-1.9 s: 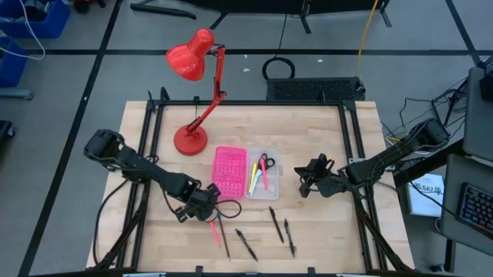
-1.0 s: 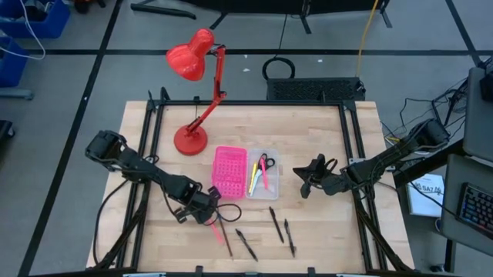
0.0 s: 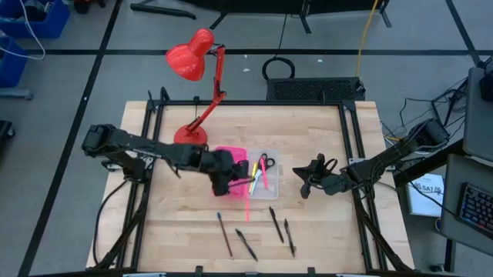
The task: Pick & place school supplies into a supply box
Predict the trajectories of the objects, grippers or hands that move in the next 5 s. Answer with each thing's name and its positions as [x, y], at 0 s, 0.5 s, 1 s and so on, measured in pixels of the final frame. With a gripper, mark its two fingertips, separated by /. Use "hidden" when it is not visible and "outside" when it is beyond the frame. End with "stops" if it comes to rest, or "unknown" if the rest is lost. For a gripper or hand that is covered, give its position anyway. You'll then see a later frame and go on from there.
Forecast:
pink pen: [247, 203] [257, 197] [259, 189] [255, 182] [252, 180] [254, 179] stops
robot's left gripper: [247, 177]/[247, 177] [259, 174]/[259, 174] [257, 166]/[257, 166] [255, 164]/[255, 164] [254, 159]/[251, 160] [255, 159]/[252, 159] [256, 158]/[253, 159] [255, 151]/[255, 151] [212, 146]/[212, 146] [198, 167]/[198, 167] [201, 165]/[201, 165]

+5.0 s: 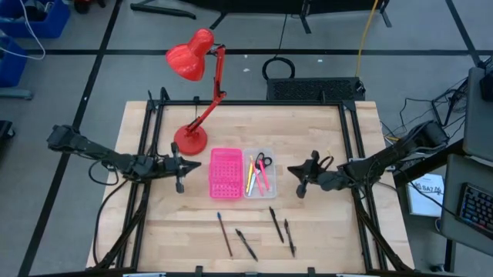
black and grey pen: [290, 238] [290, 238] hidden hidden hidden hidden hidden [293, 211] [270, 181] [261, 171] [261, 170]
robot's right gripper: [286, 168]/[286, 168] [284, 192]/[284, 192] [301, 234]/[301, 234] [287, 246]/[293, 242] [288, 249]/[294, 245] [298, 240]/[299, 240] [308, 232]/[309, 231] [297, 215]/[298, 214] [266, 187]/[267, 187] [255, 180]/[256, 179] [256, 174]/[257, 173]

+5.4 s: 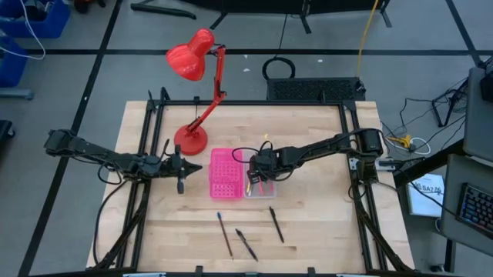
robot's left gripper: [202, 168]/[202, 168] [202, 168]/[202, 168] [202, 168]/[202, 169] [202, 168]/[202, 168] [203, 166]/[203, 167] [213, 164]/[213, 164] [227, 188]/[225, 191] [226, 214]/[217, 218] [226, 218]/[216, 221] [223, 218]/[221, 219] [227, 212]/[226, 212]
robot's right gripper: [260, 175]/[261, 174] [255, 174]/[260, 172] [268, 148]/[272, 144] [282, 160]/[282, 159] [285, 166]/[285, 166] [290, 157]/[290, 157] [291, 159]/[291, 159] stops

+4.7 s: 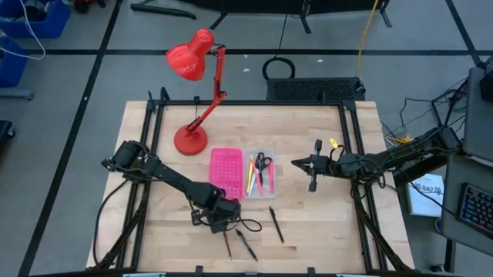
red pencil with blue eraser: [225, 235] [236, 226] [256, 192] [254, 181] [254, 174] stops
robot's left gripper: [222, 218]/[221, 218] [236, 206]/[235, 206] [256, 174]/[256, 174] [254, 163]/[253, 163] [252, 157]/[251, 157] [253, 158]/[251, 158] [218, 154]/[218, 155] [200, 169]/[200, 169] [198, 164]/[198, 164] stops
robot's right gripper: [291, 160]/[291, 160] [291, 161]/[291, 161] [291, 162]/[291, 162] [291, 163]/[291, 163] [291, 162]/[291, 162] [291, 162]/[291, 162] [291, 162]/[291, 162] [291, 161]/[291, 161] [292, 159]/[292, 159] [287, 152]/[287, 152] [280, 200]/[280, 200]

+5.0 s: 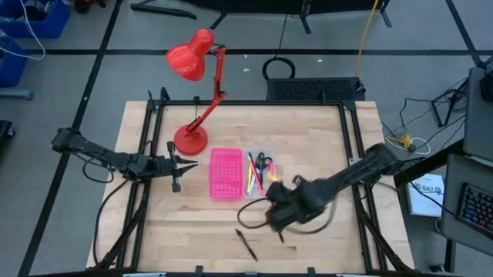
black pen: [277, 225] hidden hidden hidden hidden [278, 220] [265, 182] [259, 174] stops
robot's right gripper: [280, 200]/[280, 200] [274, 222]/[275, 221] [273, 232]/[283, 227] [281, 229]/[287, 225] [289, 228]/[290, 227] [280, 228]/[280, 228] [264, 182]/[265, 182] [260, 175]/[261, 175] [257, 173]/[262, 172] [272, 172]/[276, 167] [286, 173]/[286, 173]

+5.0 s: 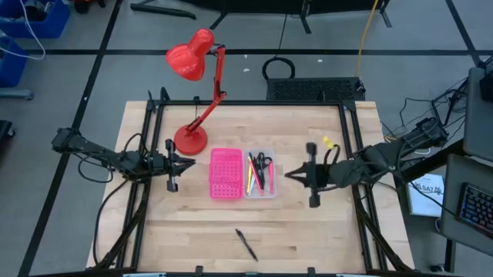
black and grey pen: [246, 245] [246, 245] [246, 245] [246, 245] [246, 245] [246, 245] [246, 245] [247, 244] [246, 240] [242, 232] [242, 232]
robot's left gripper: [195, 161]/[196, 163] [196, 160]/[196, 162] [198, 165]/[199, 167] [215, 186]/[215, 187] [245, 238]/[244, 240] [247, 231]/[240, 240] [244, 233]/[235, 243] [247, 231]/[238, 240] [239, 232]/[238, 233] [237, 223]/[237, 223] [231, 225]/[230, 225]
robot's right gripper: [286, 173]/[286, 173] [286, 184]/[286, 184] [302, 166]/[302, 166] stops

